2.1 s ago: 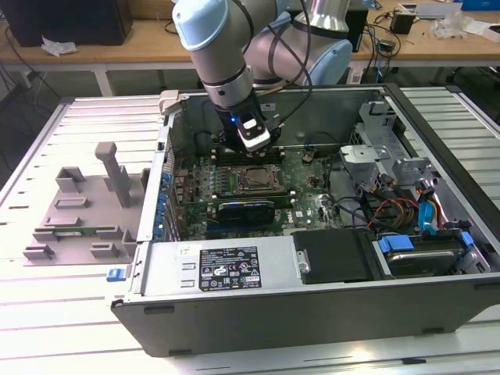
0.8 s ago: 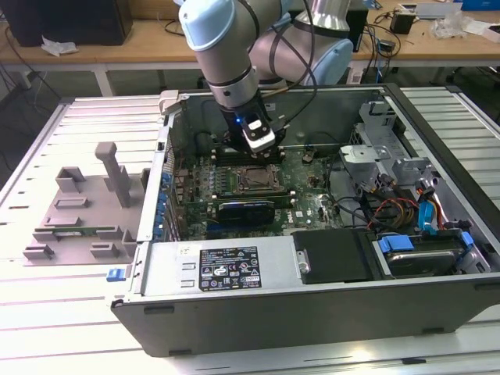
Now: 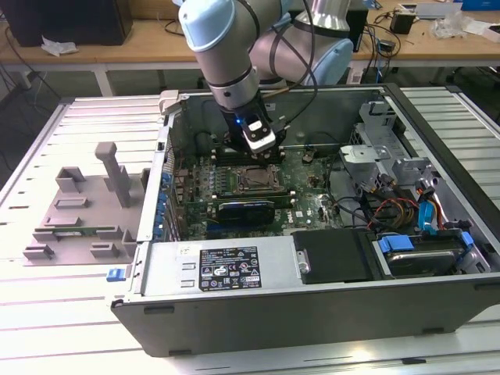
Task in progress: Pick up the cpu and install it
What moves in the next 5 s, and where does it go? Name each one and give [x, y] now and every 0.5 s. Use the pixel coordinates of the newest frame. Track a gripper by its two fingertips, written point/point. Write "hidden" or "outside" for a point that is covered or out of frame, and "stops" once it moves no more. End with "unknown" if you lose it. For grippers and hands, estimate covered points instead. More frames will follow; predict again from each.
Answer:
gripper: [265, 165]/[265, 165] [266, 162]/[265, 162] [266, 155]/[266, 155] [267, 148]/[266, 148] [267, 143]/[267, 143] [267, 143]/[266, 143] [265, 145]/[264, 145] [260, 149]/[260, 149] [260, 151]/[259, 151] stops

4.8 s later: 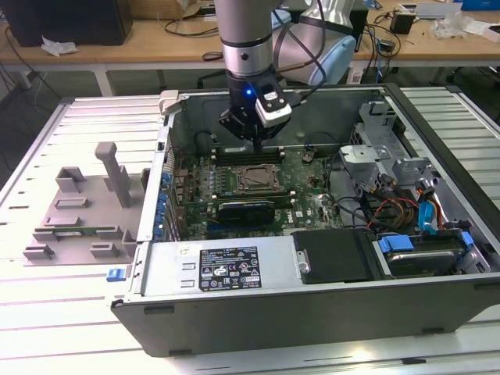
gripper: [259, 153]/[259, 153] [259, 156]/[259, 156] [259, 162]/[259, 162] [259, 166]/[258, 166] [258, 168]/[258, 169] [258, 169]/[258, 169] [258, 169]/[258, 169] stops

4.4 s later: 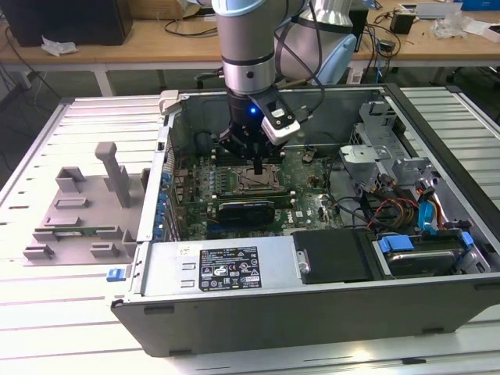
gripper: [259, 172]/[258, 172] [259, 173]/[258, 173] [259, 174]/[259, 174] [259, 174]/[259, 174] [259, 172]/[259, 172] [259, 170]/[259, 170] [259, 173]/[259, 173] [260, 178]/[260, 178] [258, 180]/[258, 180] [255, 183]/[255, 183] [254, 186]/[254, 186]

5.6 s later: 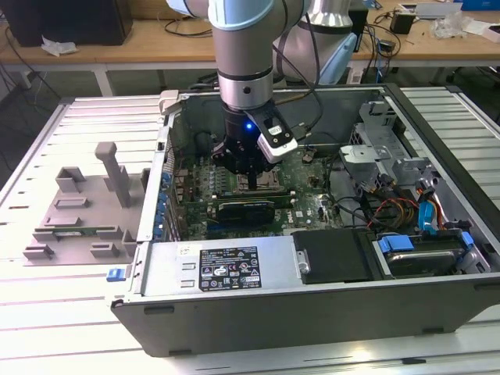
gripper: [253, 187]/[253, 187] [252, 187]/[252, 187] [249, 187]/[248, 187] [246, 188]/[246, 188] [246, 188]/[245, 188] [245, 188]/[245, 188] [245, 189]/[245, 189] [245, 190]/[244, 190] [242, 190]/[241, 190] stops

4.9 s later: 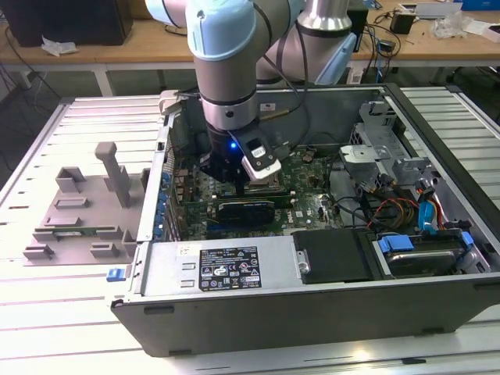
gripper: [241, 192]/[240, 192] [240, 189]/[240, 189] [241, 191]/[240, 191] [241, 191]/[240, 191] [240, 189]/[240, 189] [238, 189]/[238, 190] [237, 188]/[236, 188] [237, 188]/[236, 188] [237, 187]/[236, 187] [236, 180]/[236, 180] [236, 172]/[236, 172]

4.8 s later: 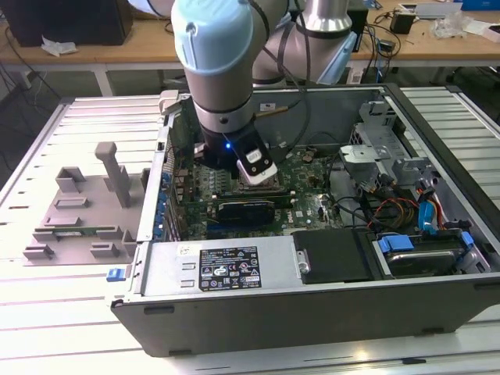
gripper: [236, 175]/[236, 175] [236, 167]/[236, 167] [236, 159]/[236, 159] [236, 155]/[236, 155] [239, 155]/[239, 155] [243, 157]/[243, 157] [247, 161]/[246, 161] [247, 162]/[246, 162] [247, 162]/[247, 162] [247, 166]/[246, 166] [247, 171]/[246, 171]

